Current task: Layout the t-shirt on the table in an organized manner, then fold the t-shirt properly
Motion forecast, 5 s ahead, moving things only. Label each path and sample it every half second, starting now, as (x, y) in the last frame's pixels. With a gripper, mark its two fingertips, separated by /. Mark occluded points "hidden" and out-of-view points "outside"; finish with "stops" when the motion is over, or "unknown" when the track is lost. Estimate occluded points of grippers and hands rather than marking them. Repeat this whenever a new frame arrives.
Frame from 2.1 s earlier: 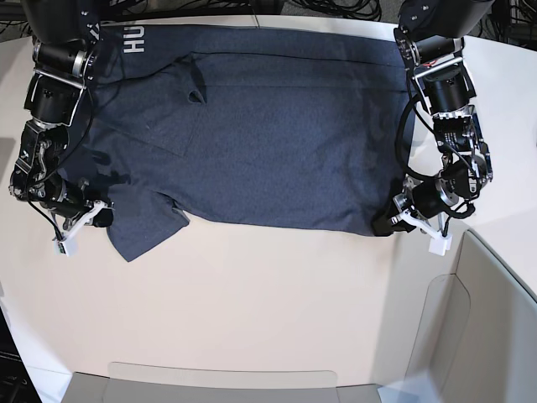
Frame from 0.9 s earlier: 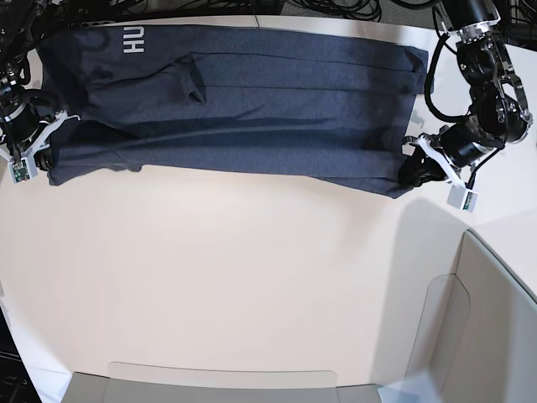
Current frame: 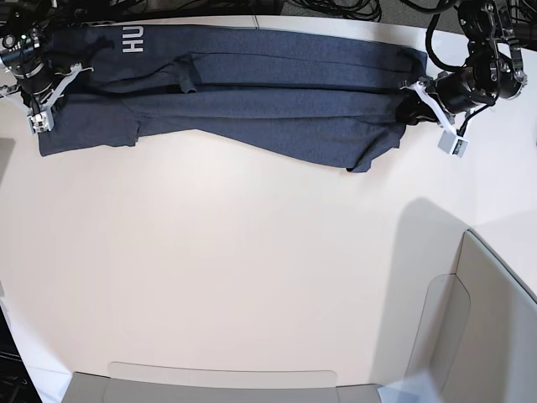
navy blue t-shirt: (236, 91) (236, 91) (236, 91) (235, 91) (231, 90) (225, 90) (203, 89) (165, 86) (158, 85) (146, 82) (143, 81)
robot's left gripper: (399, 121)/(398, 120) (406, 116)/(392, 112) (408, 116)/(393, 113) (466, 115)/(450, 119) (418, 99)/(407, 105) (379, 96)/(370, 98) (336, 108)/(335, 107) (256, 104)/(255, 103) (199, 88)/(198, 86) (154, 54)/(154, 51) (143, 67)/(142, 61)
robot's right gripper: (59, 99)/(57, 99) (62, 98)/(61, 98) (59, 91)/(33, 96) (49, 109)/(20, 109) (57, 112)/(28, 112) (57, 112)/(28, 112) (35, 111)/(5, 111) (16, 101)/outside (12, 98)/outside (13, 99)/outside (16, 97)/outside

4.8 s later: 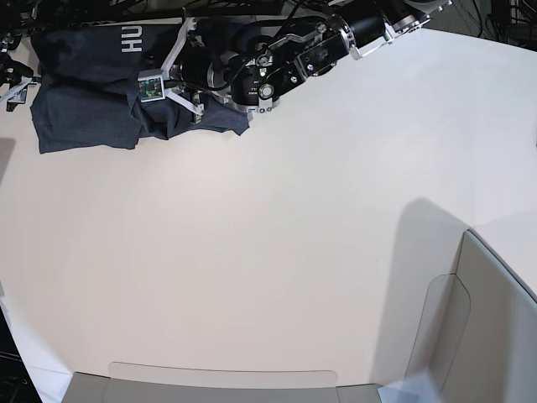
robot's left gripper: (149, 62)/(148, 60) (137, 76)/(132, 41) (201, 113)/(201, 112) (188, 60)/(188, 60) (165, 46)/(165, 46) (206, 119)/(206, 119) (169, 99)/(169, 99) (163, 112)/(163, 112) (133, 112)/(132, 111) (91, 142)/(91, 141) (160, 158)/(147, 139)
robot's right gripper: (13, 99)/outside (24, 101)/outside (30, 97)/(2, 95) (30, 97)/(2, 94) (35, 98)/(7, 96) (35, 98)/(7, 96) (35, 98)/(7, 96) (39, 97)/(11, 95) (39, 97)/(11, 95) (56, 101)/(27, 101) (37, 120)/(10, 119)

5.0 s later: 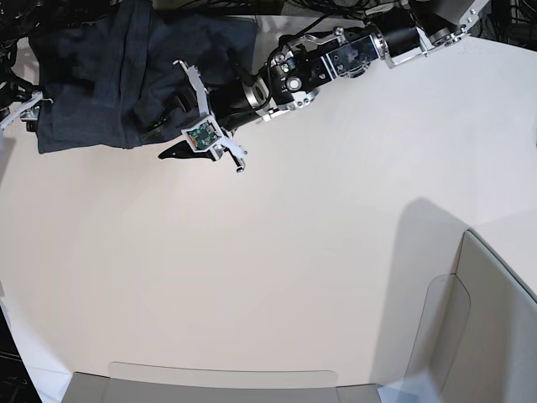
robot's left gripper: (160, 158)/(147, 139) (211, 160)/(195, 144) (216, 154)/(200, 139) (221, 145)/(206, 130) stops
robot's right gripper: (37, 120)/(10, 119) (48, 103)/(30, 98) (46, 87)/(28, 81) (55, 89)/(26, 83) (84, 88)/(56, 83) (83, 90)/(60, 83) (72, 89)/(48, 80) (71, 85)/(47, 76) (68, 87)/(47, 77) (49, 82)/(24, 74) (66, 78)/(39, 68)

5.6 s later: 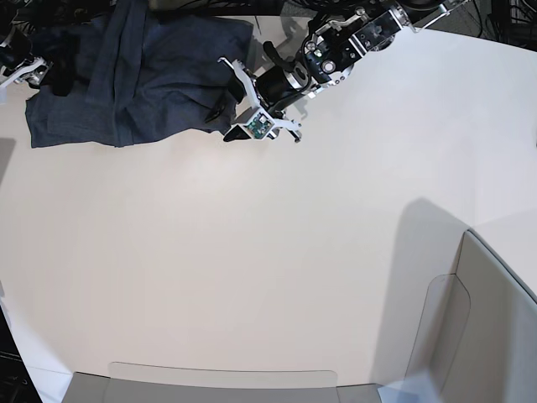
navy blue t-shirt: (136, 76) (155, 84) (173, 93) (200, 94) (240, 84) (252, 80) (250, 81) (249, 83) (248, 91) (248, 114) (254, 120)
robot's left gripper: (224, 140)/(208, 125) (257, 113)/(252, 107) (304, 76)/(303, 75) (304, 73)/(304, 72) (300, 99)/(300, 98) (350, 136)/(349, 135) (352, 64)/(351, 63) (292, 28)/(292, 28) (295, 77)/(295, 77) (298, 138)/(297, 137) (295, 145)/(295, 144)
robot's right gripper: (72, 83)/(54, 77) (69, 76)/(67, 75) (92, 112)/(89, 112) (202, 122)/(198, 124) (248, 93)/(246, 97) (242, 95)/(241, 99) (239, 97)/(237, 101) (239, 99)/(237, 103) (233, 109)/(232, 113) (237, 117)/(235, 121) (254, 118)/(252, 121)

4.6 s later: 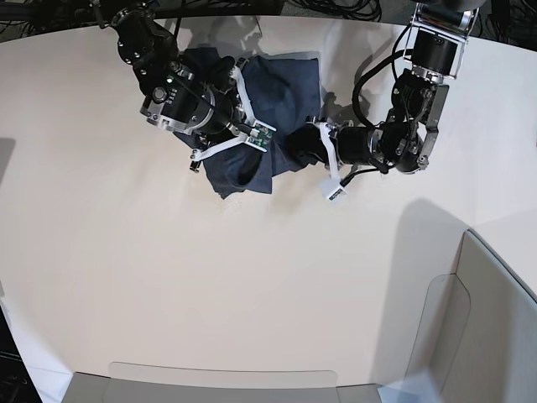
navy blue t-shirt: (248, 118) (256, 120) (265, 118) (262, 122) (259, 126) (260, 128) (278, 121) (295, 125) (312, 139) stops
robot's left gripper: (296, 143)/(296, 143) (295, 145)/(295, 144) (295, 146)/(294, 146) (295, 147)/(294, 146) (293, 150)/(293, 150) (292, 148)/(291, 148) (292, 148)/(292, 148) (293, 148)/(292, 148) (335, 187)/(335, 187) (359, 198)/(347, 192) (359, 194)/(347, 188)
robot's right gripper: (242, 118)/(240, 122) (257, 117)/(255, 120) (282, 96)/(275, 116) (300, 111)/(290, 137) (175, 219)/(175, 220) (163, 147)/(162, 147) (238, 123)/(238, 123) (259, 112)/(259, 112) (241, 109)/(241, 109) (262, 125)/(262, 125) (307, 123)/(307, 123)

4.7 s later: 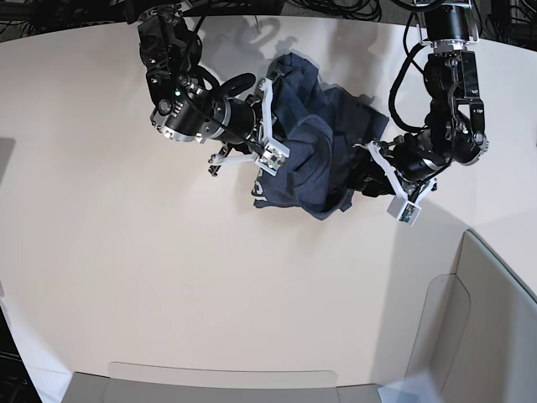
navy blue t-shirt: (315, 140) (317, 141) (318, 140) (319, 140) (315, 140) (310, 140) (306, 139) (293, 150) (276, 160) (258, 165) (180, 156)
robot's left gripper: (359, 194)/(347, 188) (375, 202)/(363, 197) (423, 187)/(422, 186) (400, 118)/(400, 118) (376, 71)/(376, 71) (364, 78)/(363, 77) (356, 114)/(356, 114) (346, 129)/(346, 129) (316, 155)/(315, 154) (364, 166)/(360, 164) (399, 151)/(390, 147)
robot's right gripper: (280, 128)/(280, 129) (331, 118)/(331, 118) (313, 184)/(313, 184) (248, 205)/(248, 205) (260, 205)/(260, 205) (272, 201)/(271, 201) (213, 174)/(213, 174) (194, 121)/(194, 121) (237, 134)/(237, 134) (252, 175)/(252, 175) (131, 158)/(131, 158)

